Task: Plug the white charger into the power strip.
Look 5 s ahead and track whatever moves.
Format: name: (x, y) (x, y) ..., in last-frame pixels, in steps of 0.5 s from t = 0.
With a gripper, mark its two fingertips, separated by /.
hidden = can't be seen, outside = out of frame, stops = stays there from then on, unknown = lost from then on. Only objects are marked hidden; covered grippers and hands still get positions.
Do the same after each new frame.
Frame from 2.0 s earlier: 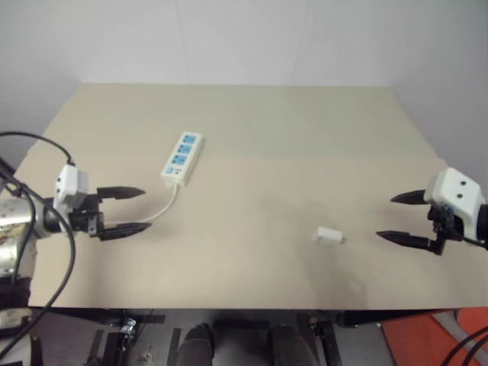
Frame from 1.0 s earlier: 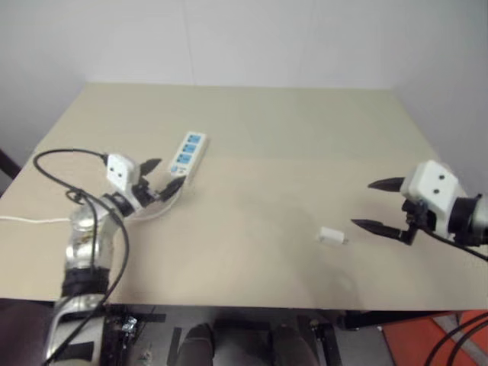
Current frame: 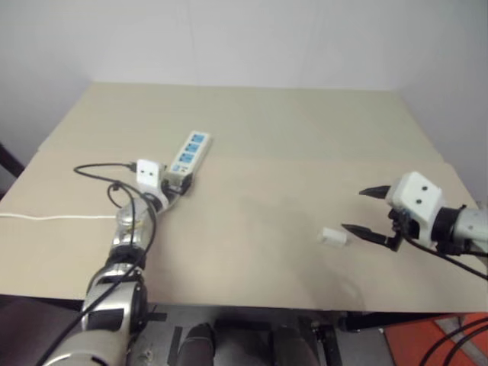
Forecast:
white power strip with blue sockets: (188, 159) (191, 158) (195, 156) (238, 194) (257, 227) (255, 227) stops
white charger: (332, 236) (332, 236) (332, 236) (332, 236) (332, 236) (332, 236) (332, 236) (332, 236) (329, 233) (327, 229) (262, 181)
left gripper: (165, 166)/(192, 174) (167, 169)/(196, 175) (172, 168)/(195, 172) (207, 191)/(219, 209) (224, 212)/(227, 239) (223, 214)/(224, 241) (225, 213)/(227, 239) (222, 215)/(223, 242) stops
right gripper: (358, 193)/(341, 225) (361, 194)/(342, 226) (362, 192)/(343, 224) (362, 190)/(342, 222) (362, 189)/(342, 222) (355, 199)/(340, 231) (322, 213)/(318, 247) (322, 215)/(319, 243) (321, 217)/(318, 240) (322, 218)/(318, 234) (259, 171)/(254, 188)

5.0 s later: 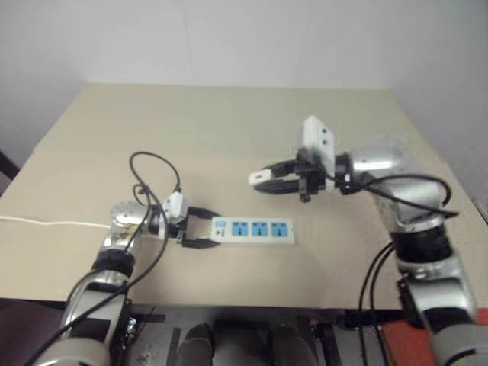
white charger: (262, 181) (238, 197) (229, 211) (235, 215) (239, 217) stops
left gripper: (221, 216)/(221, 243) (220, 217)/(221, 246) (220, 218)/(221, 246) (220, 218)/(222, 246) (220, 219)/(222, 246) (220, 219)/(222, 246) (220, 219)/(222, 246) (219, 220)/(221, 247) (219, 220)/(220, 249) (214, 218)/(212, 251) (185, 213)/(182, 248)
right gripper: (259, 171)/(254, 188) (237, 184)/(229, 197) (228, 199)/(220, 213) (233, 204)/(227, 218) (237, 206)/(231, 219) (237, 208)/(231, 222) (236, 208)/(231, 223) (239, 205)/(235, 224) (252, 200)/(249, 228) (276, 199)/(273, 230) (311, 199)/(309, 231)

